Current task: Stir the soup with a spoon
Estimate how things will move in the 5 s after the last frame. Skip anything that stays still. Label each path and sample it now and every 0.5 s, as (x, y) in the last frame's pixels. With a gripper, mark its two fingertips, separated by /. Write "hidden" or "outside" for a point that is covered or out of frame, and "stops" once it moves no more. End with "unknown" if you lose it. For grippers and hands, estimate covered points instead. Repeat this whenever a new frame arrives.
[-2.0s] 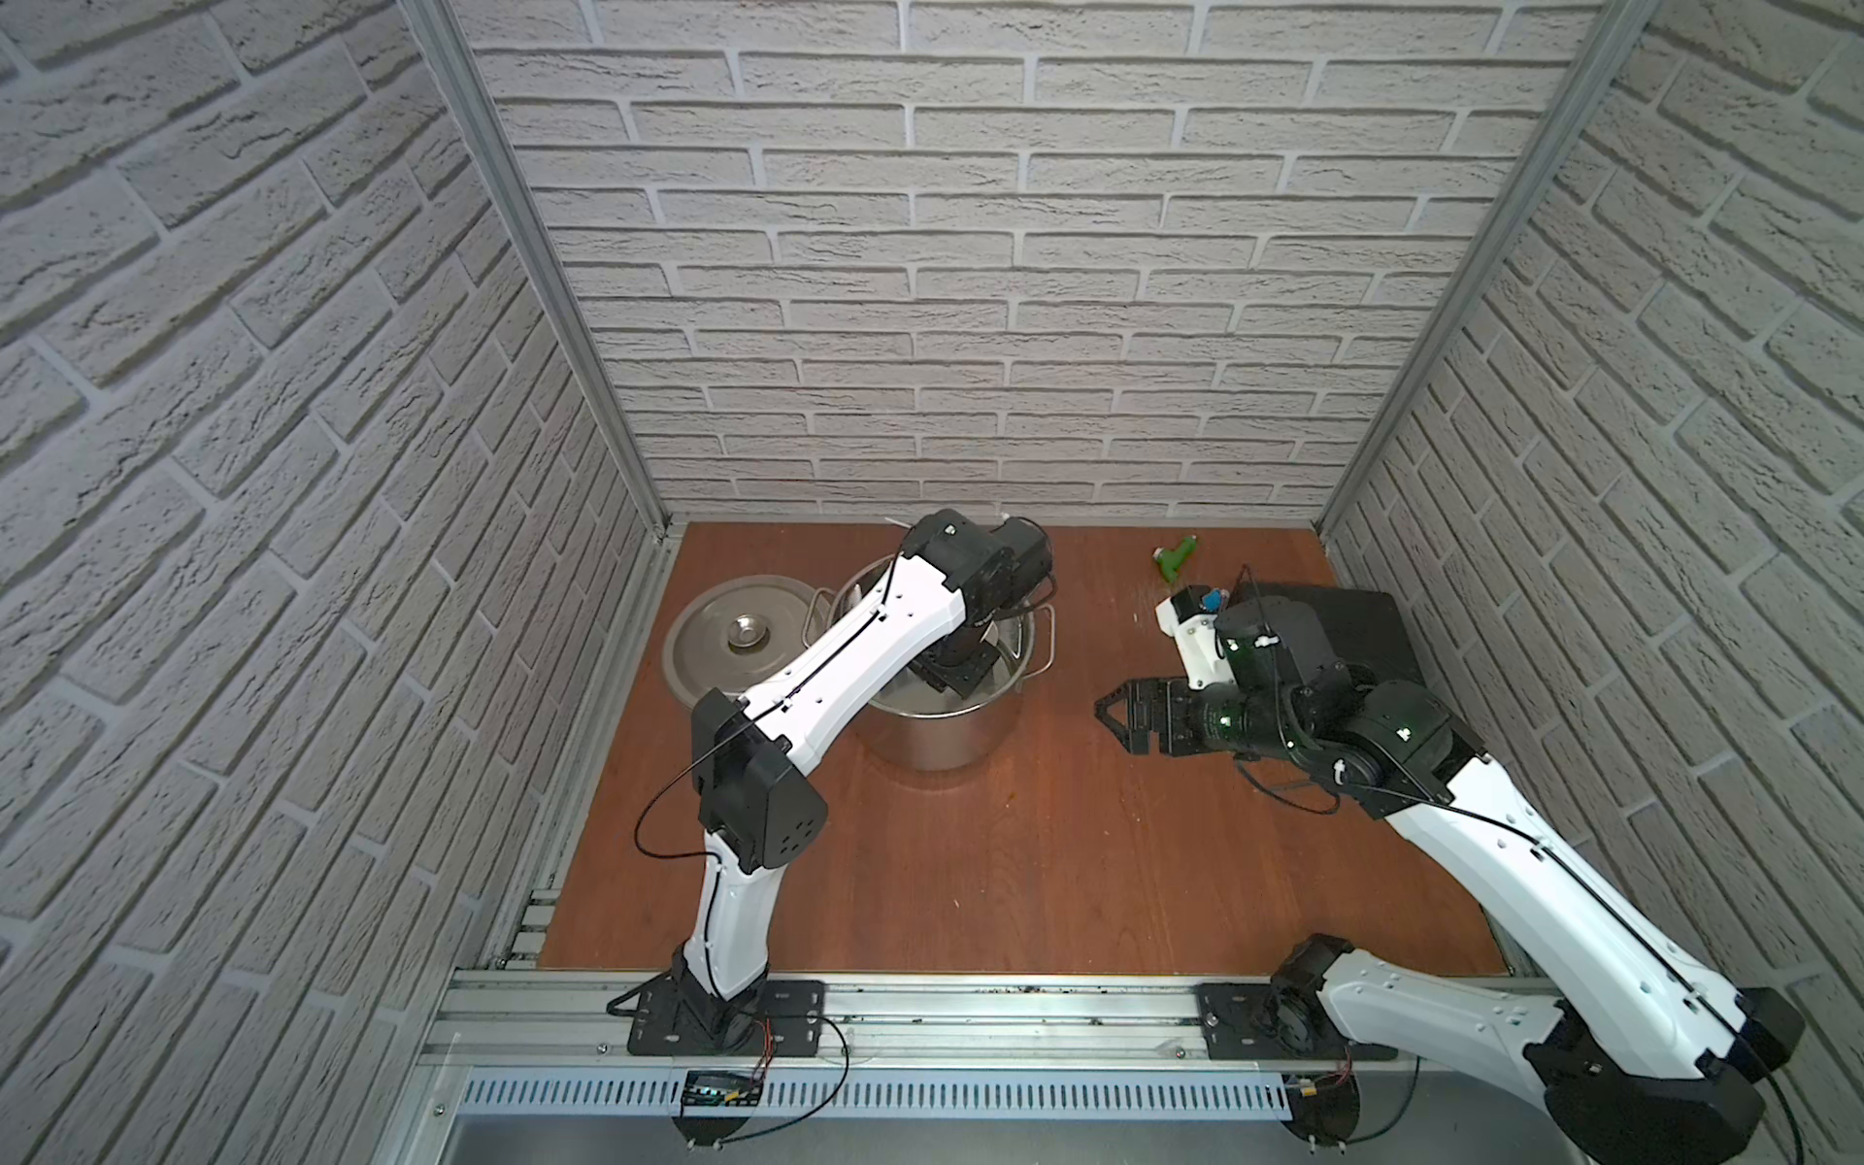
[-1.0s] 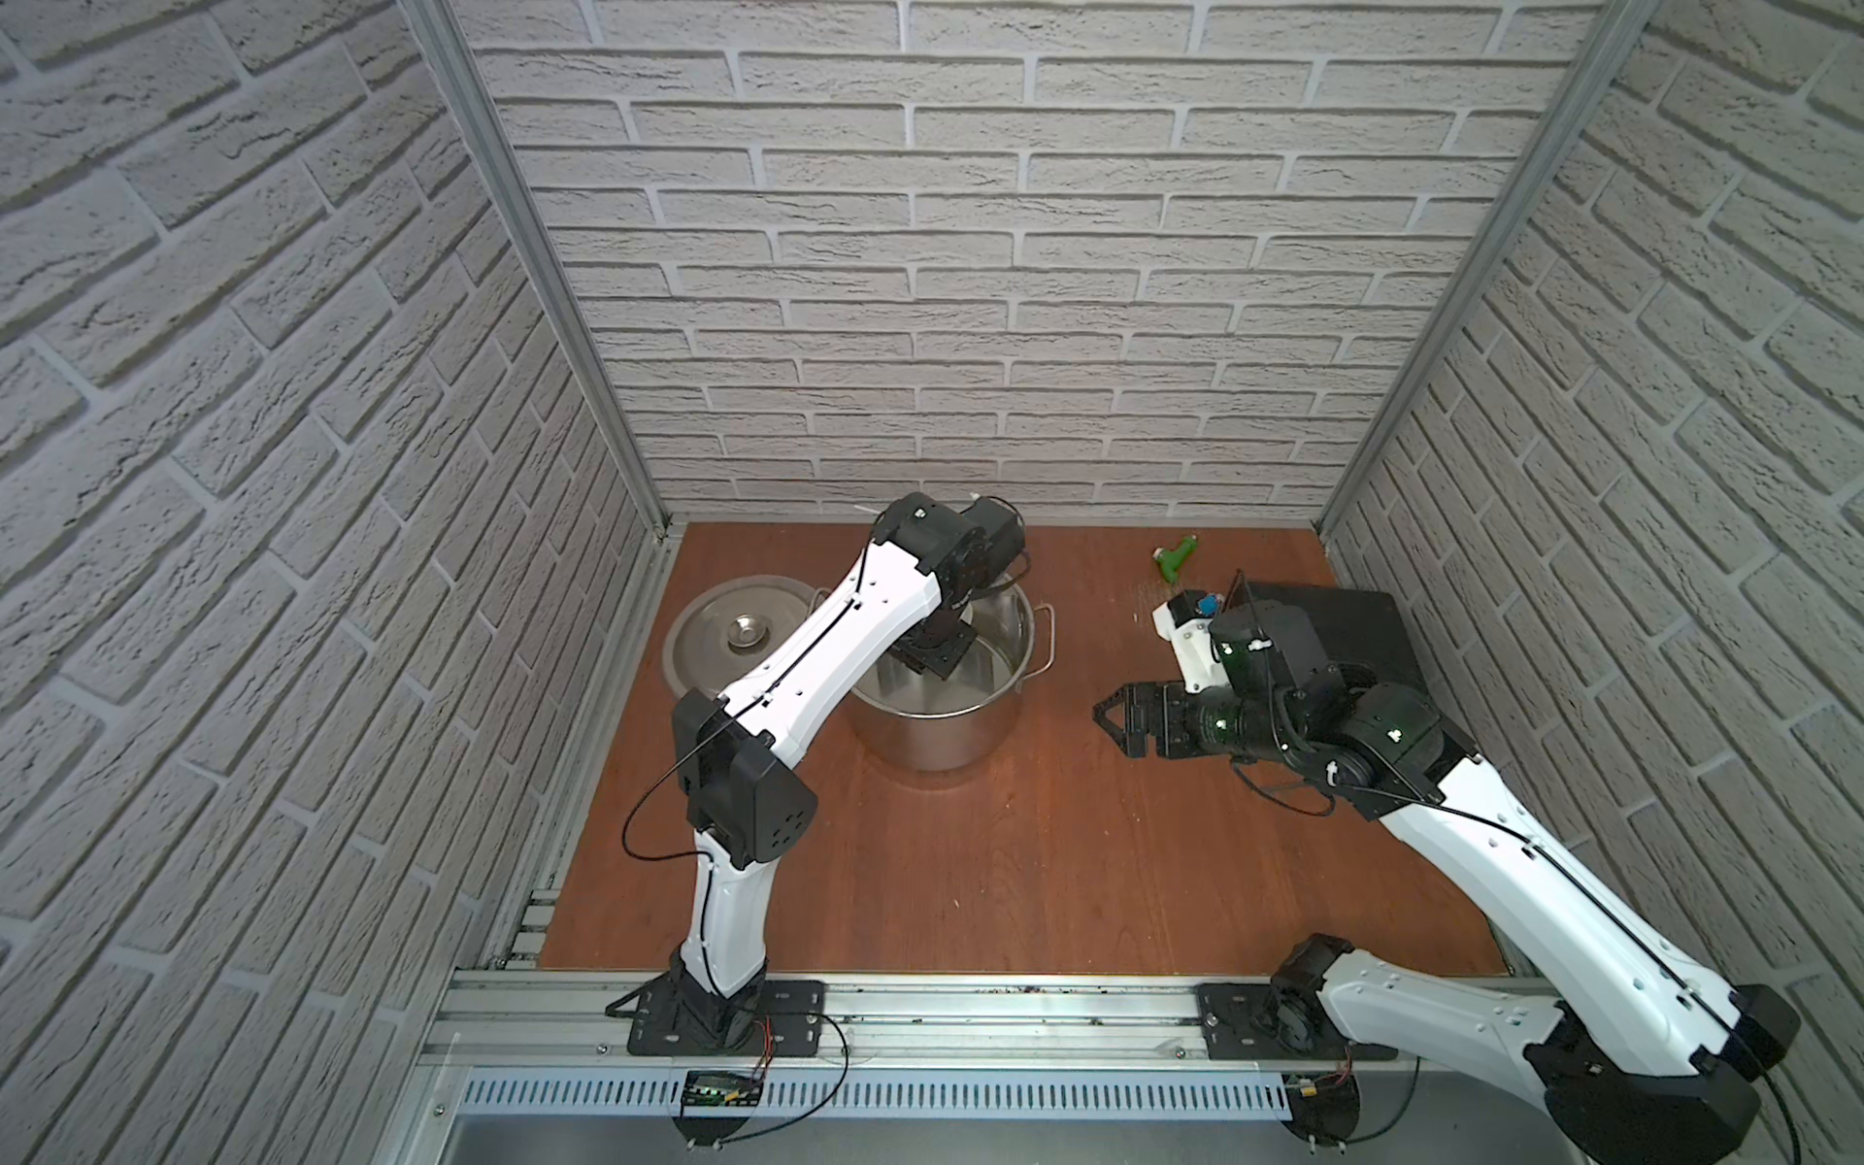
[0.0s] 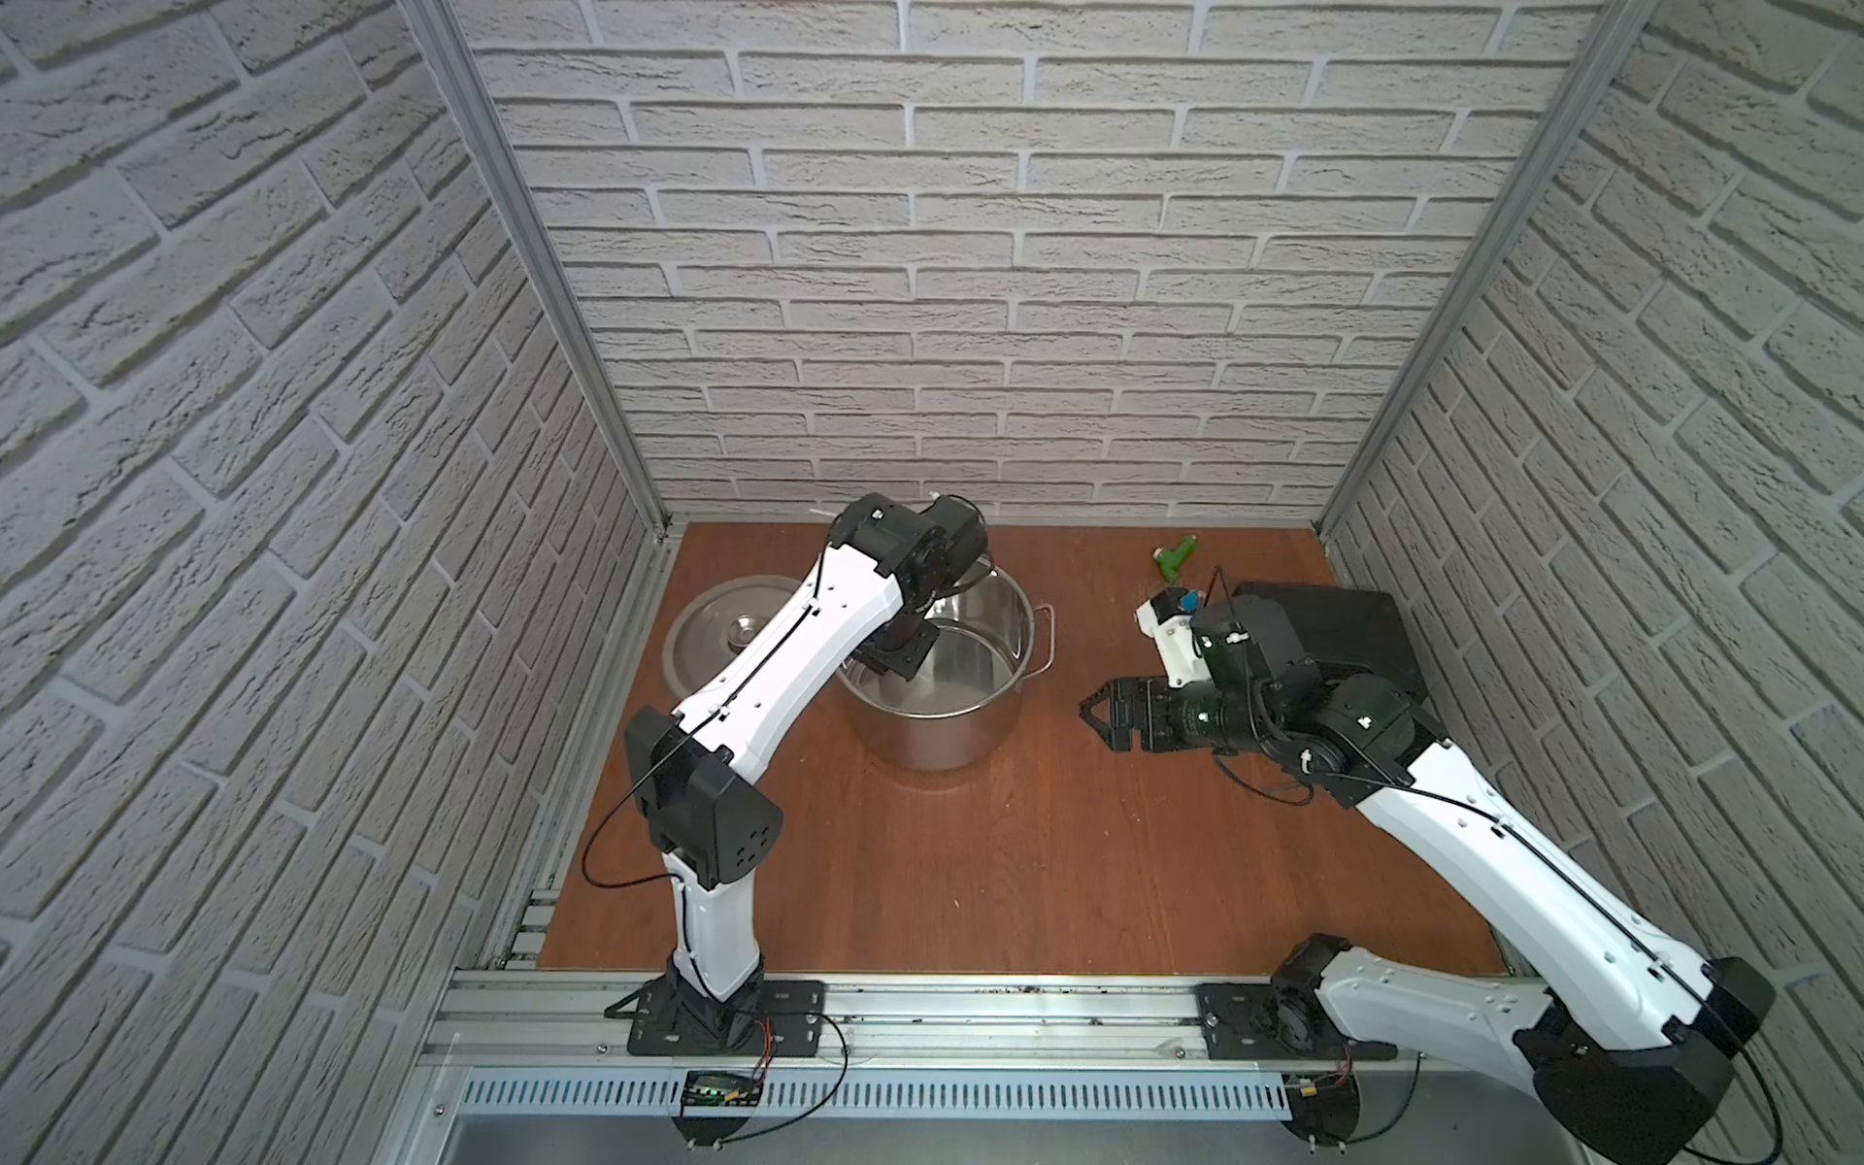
left gripper: (880, 670)/(909, 679) (916, 690)/(945, 699) (868, 704)/(897, 715) (879, 684)/(908, 694) (877, 728)/(906, 740) (856, 682)/(885, 690) (920, 708)/(950, 716) (879, 689)/(908, 698) (902, 694)/(931, 702) (888, 695)/(917, 706) (889, 686)/(918, 696)

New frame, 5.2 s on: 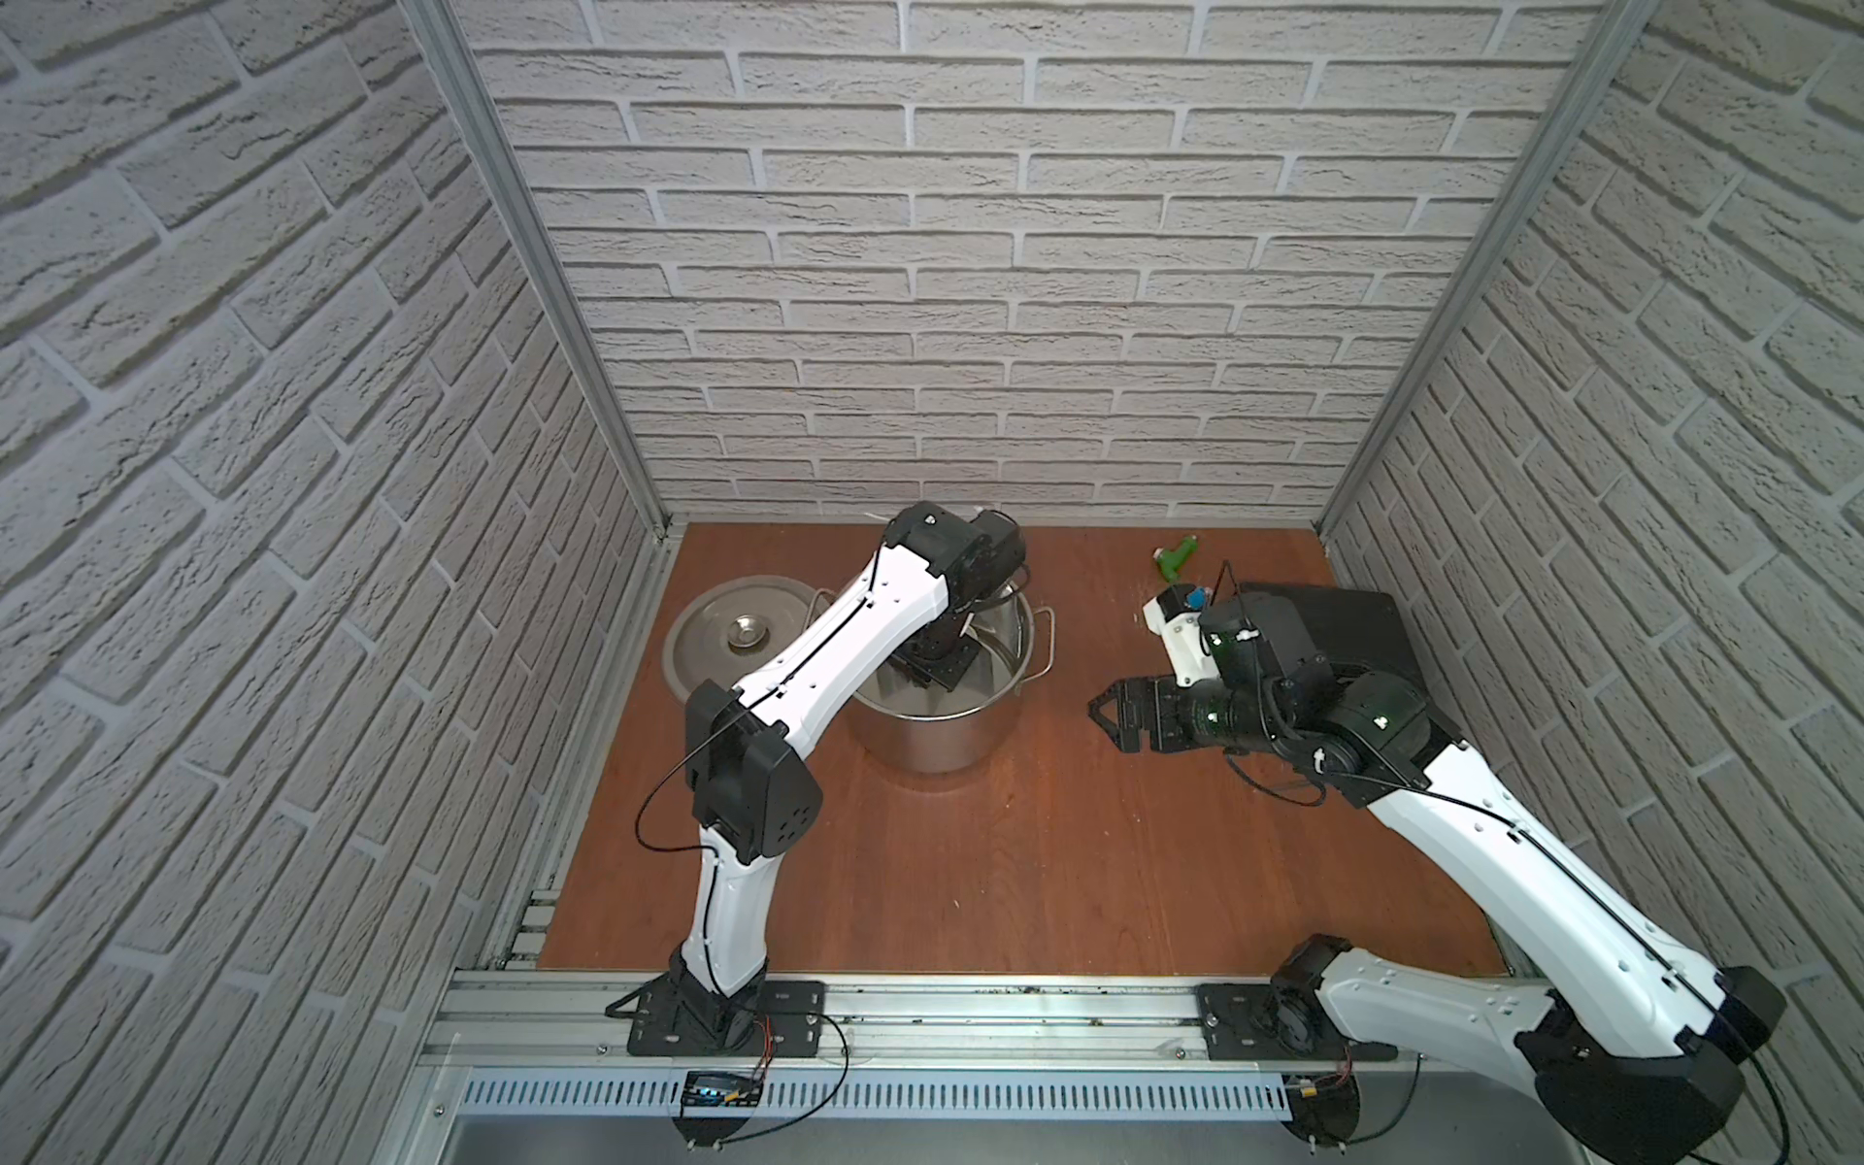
cream plastic ladle: hidden hidden hidden hidden hidden (929, 553) (1022, 526) (1168, 486) (1235, 647) (1139, 690) (1130, 708)
left gripper: (917, 682)/(947, 690) (871, 707)/(900, 719) (885, 667)/(914, 676) (909, 720)/(938, 731) (863, 678)/(892, 687) (882, 631)/(885, 652) (977, 627)/(979, 646) (1118, 606)/(1124, 623) (1200, 754)/(1203, 772) (1133, 781)/(1150, 786) (1118, 804)/(1136, 810)
right gripper: (1089, 702)/(1092, 716) (1074, 694)/(1077, 709) (1072, 693)/(1075, 708) (1090, 699)/(1093, 714) (1099, 704)/(1102, 718) (1107, 709)/(1110, 723) (1110, 686)/(1114, 704) (1139, 652)/(1147, 673) (1270, 670)/(1279, 696) (1290, 725)/(1302, 754) (1258, 719)/(1270, 754)

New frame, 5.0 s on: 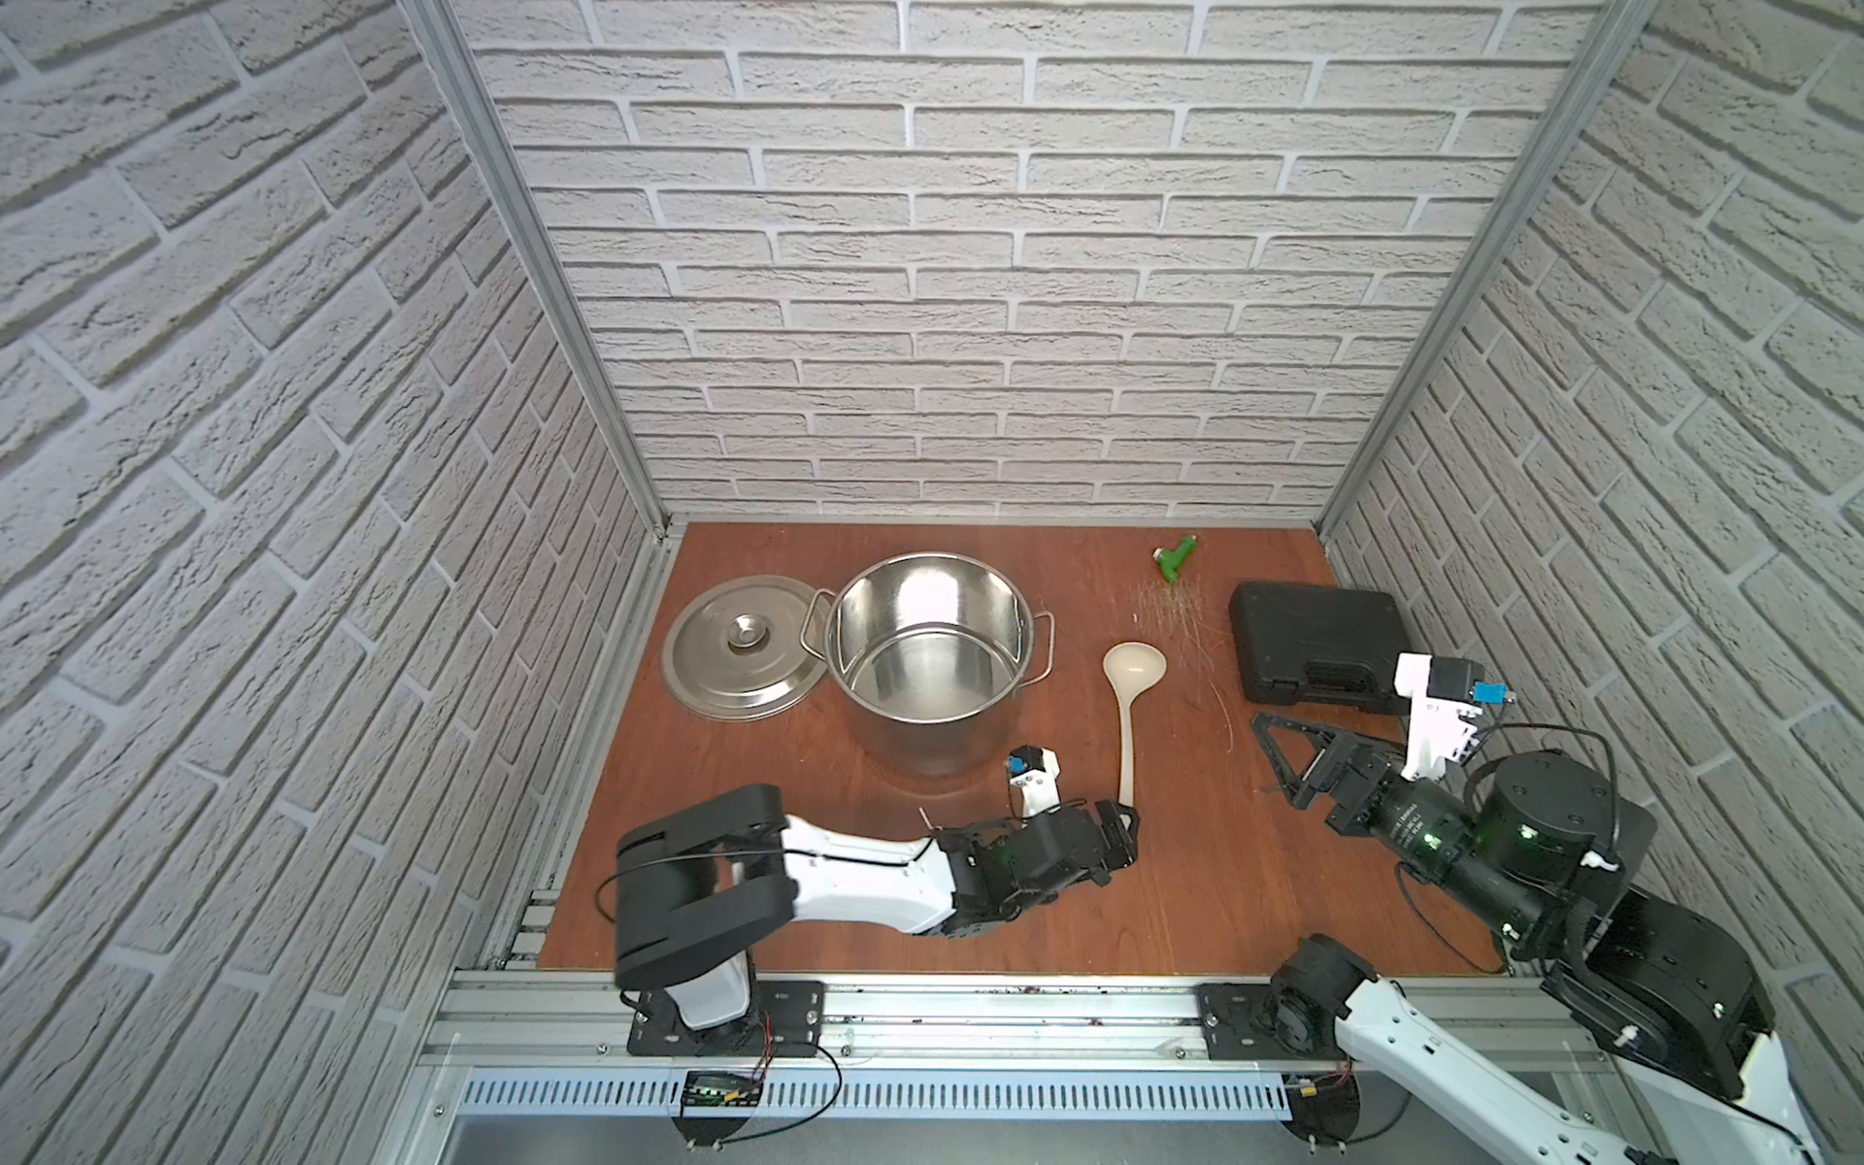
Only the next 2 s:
left gripper: (1118, 804)/(1136, 810) (817, 724)/(916, 722) (655, 688)/(771, 678) (688, 693)/(786, 686) (703, 688)/(799, 682)
right gripper: (1258, 719)/(1270, 754) (1222, 697)/(1228, 735) (1189, 689)/(1192, 725) stops

